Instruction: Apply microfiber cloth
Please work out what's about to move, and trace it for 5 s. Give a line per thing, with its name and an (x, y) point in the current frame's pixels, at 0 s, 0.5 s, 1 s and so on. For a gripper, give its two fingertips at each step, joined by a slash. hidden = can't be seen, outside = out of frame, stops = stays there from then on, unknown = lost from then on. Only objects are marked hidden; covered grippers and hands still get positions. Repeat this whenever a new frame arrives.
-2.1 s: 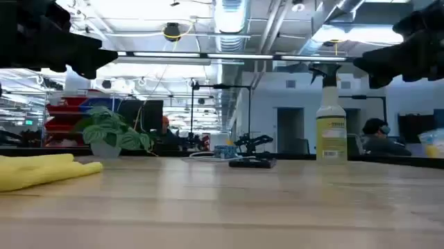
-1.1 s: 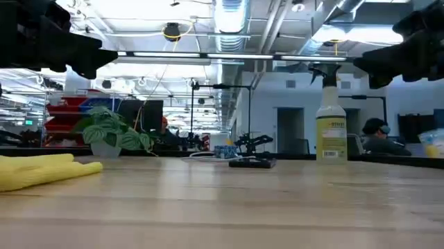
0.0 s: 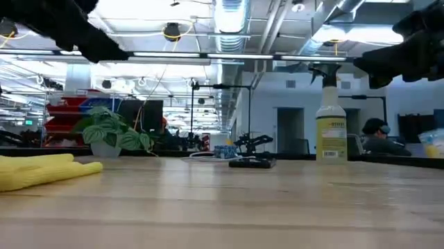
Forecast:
yellow microfiber cloth: (31, 172) (31, 172) (39, 174) (94, 169) (149, 165) (185, 162) (170, 163) stops
left gripper: (129, 57)/(125, 54) (57, 76)/(68, 59) (18, 166)/(10, 163) (84, 165)/(82, 161) (151, 163)/(154, 158) (198, 160)/(209, 156) (201, 120)/(209, 118) (208, 102)/(213, 96) (203, 117)/(209, 111) (197, 137)/(201, 133) (197, 136)/(201, 131)
right gripper: (353, 62)/(363, 55) (353, 62)/(363, 55) (353, 62)/(363, 55) (353, 62)/(363, 55) (353, 62)/(363, 55) (353, 62)/(363, 55) (353, 62)/(363, 55) (355, 44)/(365, 36) (322, 65)/(332, 61) (265, 119)/(274, 124) (250, 139)/(258, 146)

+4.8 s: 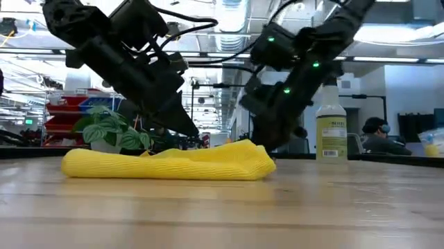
yellow microfiber cloth: (170, 163) (170, 163) (170, 163) (170, 163) (168, 164) (161, 169) stops
left gripper: (195, 137)/(199, 132) (200, 136)/(205, 129) (203, 144)/(209, 136) (221, 154)/(229, 147) (217, 156)/(227, 151) (186, 157)/(195, 152) (195, 157)/(204, 153) (203, 158)/(210, 154) stops
right gripper: (253, 145)/(264, 154) (246, 131)/(250, 135) (254, 143)/(268, 158) (242, 140)/(258, 158) (226, 140)/(247, 157) (239, 146)/(257, 158) (222, 147)/(243, 156) (234, 143)/(246, 149) (243, 154)/(259, 163) (216, 144)/(242, 157) (218, 142)/(241, 156)

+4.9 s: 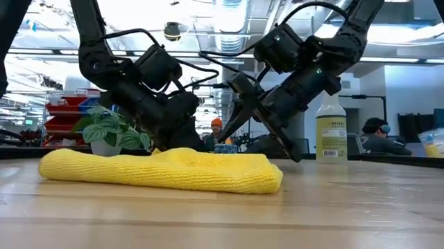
black smartphone: hidden hidden hidden (255, 149) (296, 128) (375, 103) (409, 109) (405, 104) (400, 100) (398, 98) (397, 98)
left gripper: (205, 158)/(212, 154) (192, 155)/(199, 150) (201, 156)/(208, 151) (208, 157)/(216, 152) (230, 121)/(236, 116) (276, 75)/(282, 68) (309, 92)/(317, 86) (316, 81)/(322, 76) (322, 73)/(327, 69) (325, 75)/(329, 71) (326, 75)/(329, 71)
right gripper: (217, 141)/(240, 155) (223, 146)/(247, 158) (225, 148)/(250, 159) (230, 151)/(249, 159) (285, 134)/(298, 135) (375, 116)/(384, 109) (415, 123)/(425, 116) (406, 118)/(417, 112) (399, 114)/(410, 107) (396, 112)/(407, 106) (395, 111)/(406, 105)

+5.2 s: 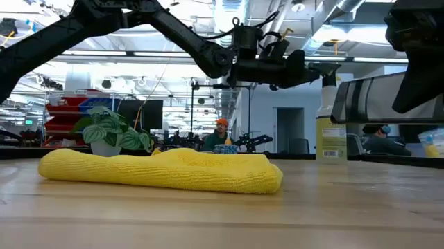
black smartphone: (397, 98) (390, 94) (383, 91) (367, 80) (344, 65) (330, 58) (319, 53) (307, 48) (295, 39) (276, 29) (245, 17)
spray bottle with yellow label: (331, 116) (300, 85) (269, 53) hidden hidden hidden hidden (1, 42) stops
right gripper: (395, 111)/(406, 105) (389, 109)/(400, 103) (384, 106)/(394, 102) (367, 93)/(377, 91) (343, 73)/(353, 75) (325, 65)/(336, 68) (308, 59)/(320, 64) (291, 54)/(304, 59) (285, 45)/(298, 50) (263, 33)/(276, 46) (234, 19)/(247, 28)

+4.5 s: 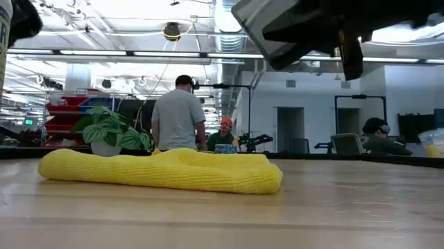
black smartphone: (276, 29) (245, 17) (214, 5) hidden hidden hidden (182, 0) (183, 1) (181, 2) (214, 26) (239, 44)
right gripper: (263, 33)/(276, 46) (234, 19)/(247, 28) (206, 6)/(218, 11) outside outside outside outside outside (185, 0)/(195, 1) (215, 28)/(225, 29) (237, 47)/(247, 49)

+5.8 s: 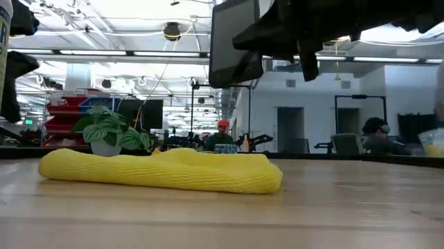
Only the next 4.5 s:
black smartphone: (236, 42) (232, 42) (229, 40) (224, 24) (209, 3) (209, 1) (175, 3) (130, 2) (114, 0) (112, 0)
spray bottle with yellow label: (1, 42) (1, 42) (1, 42) (1, 42) (1, 42) (5, 59) (5, 66) stops
right gripper: (232, 43)/(243, 45) (229, 42)/(240, 45) (226, 40)/(237, 42) (221, 23)/(232, 25) (209, 0)/(219, 1) outside (154, 0)/(165, 1) outside outside outside

